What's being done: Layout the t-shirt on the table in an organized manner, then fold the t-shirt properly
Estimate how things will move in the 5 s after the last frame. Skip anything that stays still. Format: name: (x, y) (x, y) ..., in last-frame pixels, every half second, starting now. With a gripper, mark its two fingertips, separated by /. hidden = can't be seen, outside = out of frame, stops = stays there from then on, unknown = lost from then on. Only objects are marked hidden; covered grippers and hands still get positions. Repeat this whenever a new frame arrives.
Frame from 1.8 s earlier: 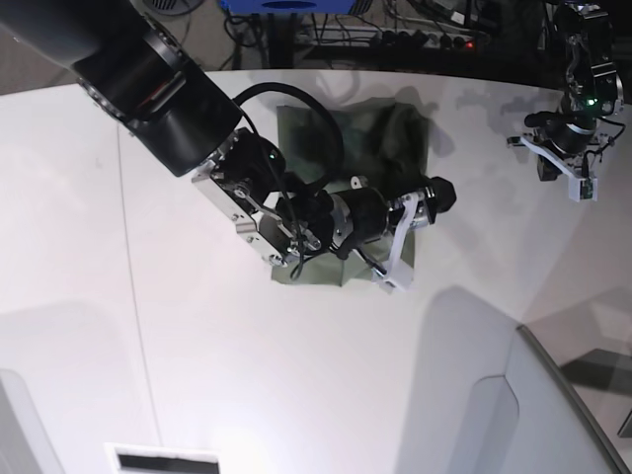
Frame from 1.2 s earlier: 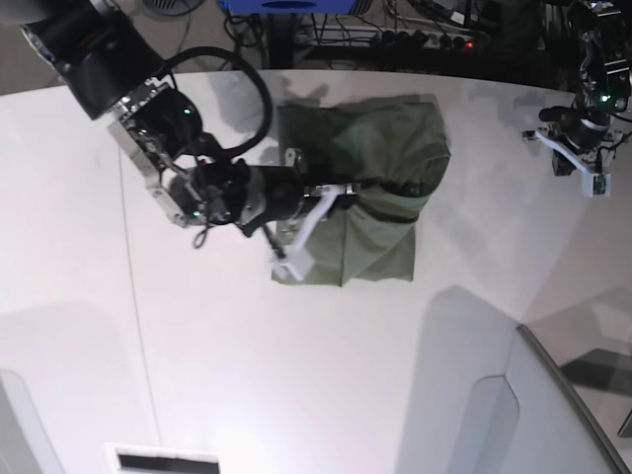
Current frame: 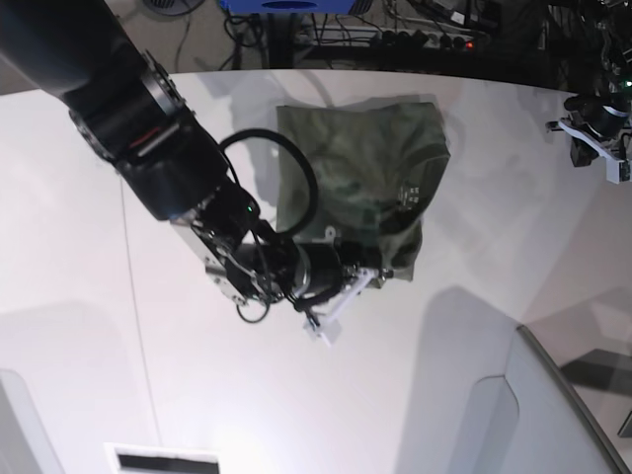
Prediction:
green t-shirt: (355, 188) (357, 192) (357, 193) (357, 193) (357, 193) (357, 193) (357, 193) (344, 199) (334, 203) (323, 207) (312, 211)
robot's left gripper: (579, 161)/(579, 161) (578, 166)/(578, 166) (530, 162)/(530, 162) (529, 173)/(529, 173) (515, 243)/(496, 243) (444, 192)/(415, 190) (408, 199)/(380, 197) (371, 209)/(366, 207) (397, 203)/(395, 197) (341, 234)/(341, 228) (311, 229)/(311, 223)
robot's right gripper: (377, 271)/(374, 270) (393, 290)/(390, 290) (349, 172)/(346, 172) (302, 178)/(300, 178) (253, 206)/(251, 205) (242, 189)/(240, 188) (243, 187)/(241, 186) (226, 183)/(224, 182) (200, 195)/(198, 194) (194, 203)/(192, 202) (150, 213)/(149, 212)

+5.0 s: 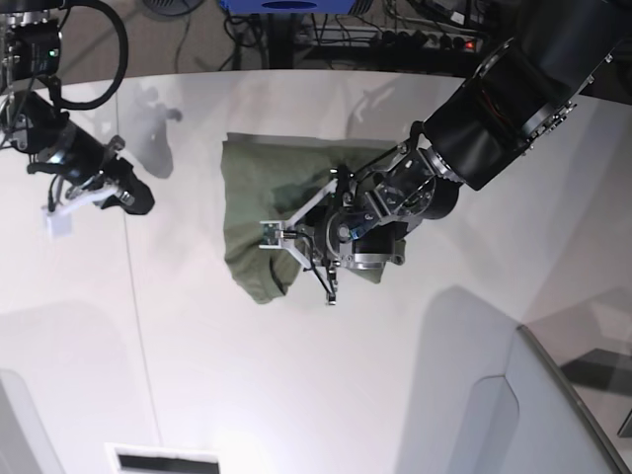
green t-shirt: (312, 211) (307, 207) (306, 205) (307, 204) (313, 205) (318, 205) (324, 205) (328, 207) (331, 210) (330, 216) (330, 218)
robot's left gripper: (311, 229)/(311, 223) (314, 217)/(314, 211) (315, 212)/(315, 206) (317, 224)/(318, 203) (325, 266)/(328, 217) (326, 318)/(331, 255) (326, 319)/(325, 315) (355, 161)/(355, 161) (364, 152)/(364, 152) (373, 185)/(373, 185) (443, 172)/(443, 171)
robot's right gripper: (150, 213)/(149, 212) (151, 213)/(150, 212) (154, 209)/(153, 208) (155, 208)/(153, 207) (155, 208)/(154, 206) (162, 213)/(161, 212) (225, 216)/(223, 216) (305, 164)/(302, 165) (297, 150)/(295, 151) (305, 161)/(304, 161) (314, 202)/(313, 203)

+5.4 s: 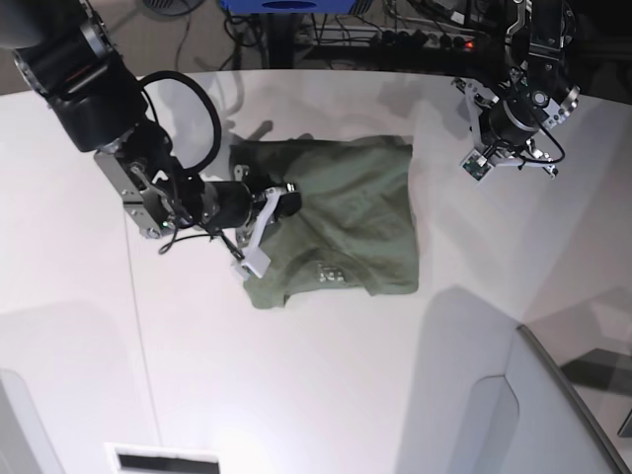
green t-shirt: (327, 218) (313, 221) (310, 221) (309, 220) (303, 221) (296, 221) (289, 222) (285, 222) stops
robot's left gripper: (482, 156)/(482, 156) (483, 154)/(482, 154) (482, 156)/(481, 156) (440, 212)/(440, 212) (391, 231)/(391, 230) (368, 238)/(367, 238) (359, 241)/(358, 241) (373, 242)/(373, 242) (383, 261)/(383, 261) (425, 174)/(425, 173) (419, 36)/(419, 36)
robot's right gripper: (300, 206)/(300, 206) (283, 212)/(283, 212) (277, 208)/(277, 208) (278, 206)/(278, 206) (278, 205)/(278, 205) (272, 202)/(271, 202) (254, 207)/(253, 207) (254, 210)/(254, 210) (243, 248)/(243, 248) (123, 183)/(122, 183) (106, 24)/(106, 24)

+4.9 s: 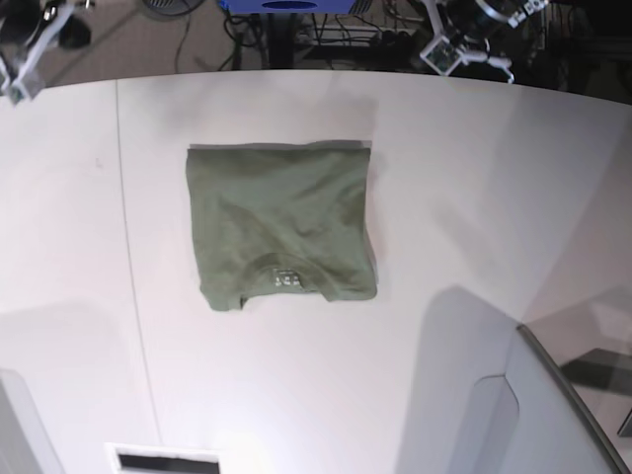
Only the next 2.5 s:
robot's left gripper: (419, 64)/(419, 64) outside (394, 14)/(394, 13) (387, 14)/(387, 14) (391, 14)/(391, 14) (388, 8)/(388, 8)
robot's right gripper: (95, 46)/(94, 46) outside outside outside outside outside

